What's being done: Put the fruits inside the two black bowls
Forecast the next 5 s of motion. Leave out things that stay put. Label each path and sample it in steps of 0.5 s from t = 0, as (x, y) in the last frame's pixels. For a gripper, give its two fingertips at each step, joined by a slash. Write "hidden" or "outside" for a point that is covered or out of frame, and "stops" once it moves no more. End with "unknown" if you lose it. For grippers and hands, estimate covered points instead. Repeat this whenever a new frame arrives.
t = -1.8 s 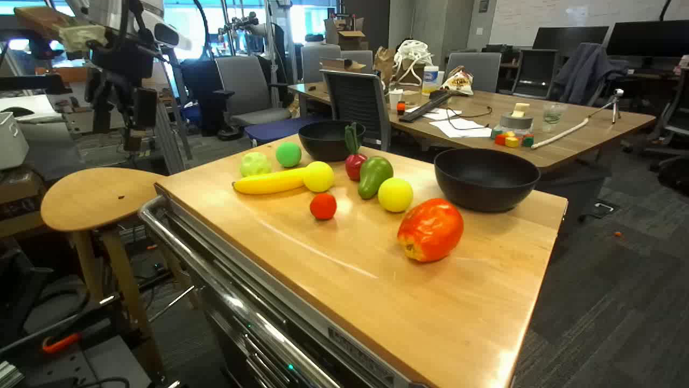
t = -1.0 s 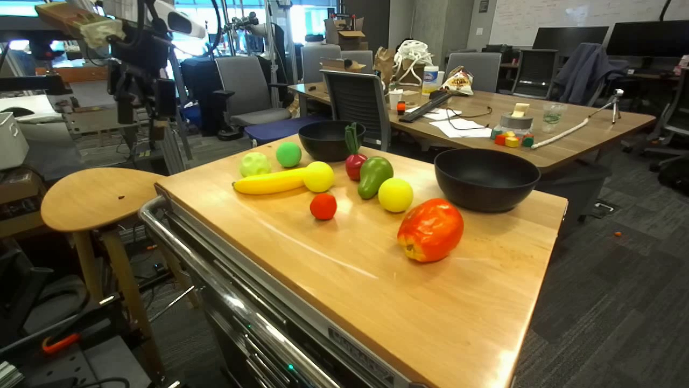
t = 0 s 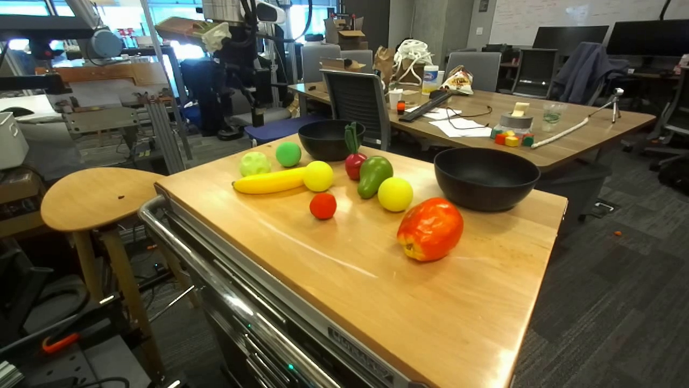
light green apple: (255, 166) (255, 166) (256, 166) (261, 163) (268, 112) (306, 74) (336, 99) (335, 131) (326, 138) (321, 142) (321, 142)
gripper: (258, 126)/(230, 118) (262, 144)/(234, 137) (272, 162)/(244, 155) (273, 167)/(258, 163) (272, 122)/(266, 121) (317, 43)/(313, 42) (341, 105)/(338, 103) (332, 122)/(317, 114) (273, 107)/(250, 94) (265, 141)/(245, 131) (293, 156)/(272, 144)

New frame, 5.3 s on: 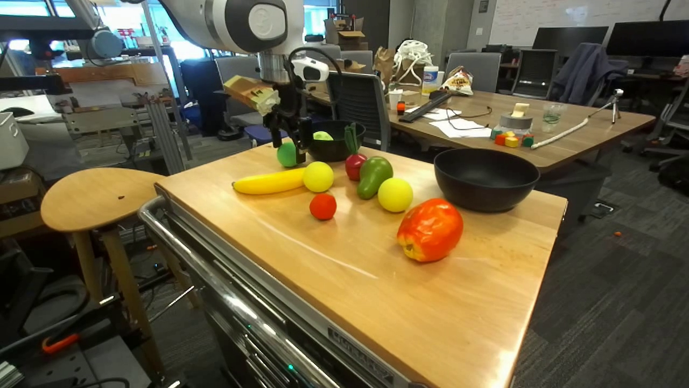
round green lime: (290, 154) (289, 154) (289, 155) (272, 116) (286, 82) (310, 91) (325, 118) (340, 136) (336, 137) stops
gripper: (301, 162)/(279, 150) (301, 165)/(276, 154) (299, 170)/(282, 163) (283, 155)/(272, 151) (293, 87)/(283, 85) (331, 120)/(322, 117) (338, 132)/(317, 125) (333, 78)/(308, 73) (331, 77)/(307, 72) (345, 103)/(322, 94) (359, 140)/(339, 127)

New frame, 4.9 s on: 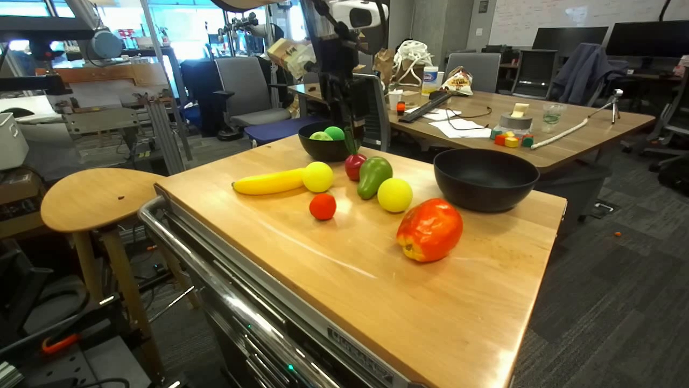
red radish with green stalk: (355, 157) (355, 157) (355, 155) (393, 105) (446, 88) (479, 126) (477, 165) (477, 176) stops
gripper: (359, 137)/(339, 124) (359, 145)/(346, 135) (358, 138)/(356, 136) (386, 86)/(385, 85) (475, 30)/(473, 29) (490, 102)/(488, 101) (496, 128)/(488, 123) (467, 56)/(437, 50) (332, 82)/(306, 68) (317, 115)/(298, 98) (277, 146)/(270, 124)

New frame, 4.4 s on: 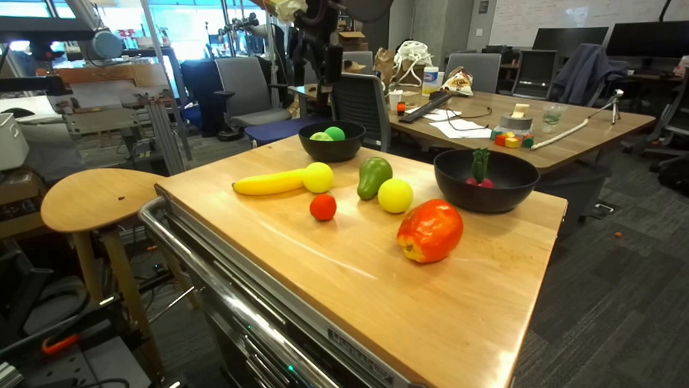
yellow banana: (272, 182) (272, 182) (272, 182) (272, 182) (263, 169) (251, 132) (268, 89) (316, 74) (335, 99) (336, 115) (335, 117)
gripper: (322, 103)/(299, 87) (278, 146)/(271, 124) (287, 166)/(277, 148) (299, 186)/(286, 169) (293, 185)/(287, 177) (276, 167)/(269, 159) (289, 79)/(278, 73) (354, 68)/(343, 61) (354, 96)/(343, 90) (358, 112)/(347, 106) (357, 113)/(346, 107)

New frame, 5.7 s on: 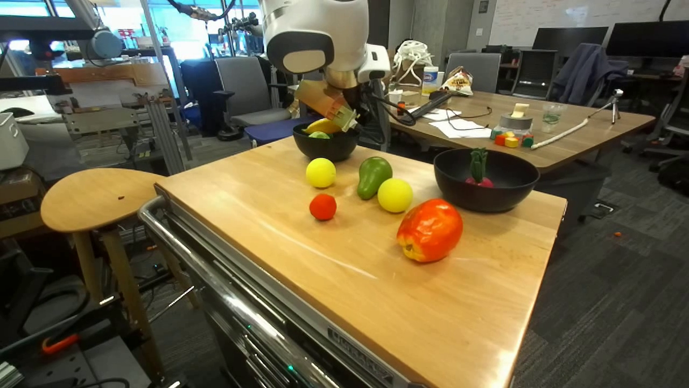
gripper: (357, 128)/(338, 116) (361, 110)/(334, 94) (333, 100)/(305, 81) (349, 152)/(320, 128) (354, 159)/(323, 136) (364, 149)/(330, 136) (368, 156)/(334, 144) (395, 154)/(358, 146) (386, 172)/(353, 157) (389, 177)/(355, 160) (379, 178)/(356, 164)

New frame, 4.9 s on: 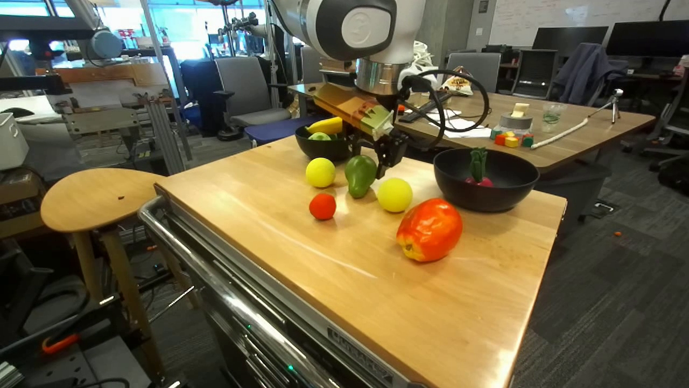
dark green avocado: (361, 175) (365, 157) (415, 68) (453, 125) (467, 157) (472, 170) (473, 170) (474, 171) (474, 171) (474, 171) hidden
gripper: (379, 178)/(356, 164) (382, 165)/(359, 151) (437, 73)/(411, 58) (475, 134)/(452, 112) (492, 149)/(467, 124) (503, 100)/(466, 68) (485, 91)/(440, 57) (498, 111)/(439, 84) (482, 149)/(417, 122) (482, 181)/(417, 152) (479, 233)/(416, 202)

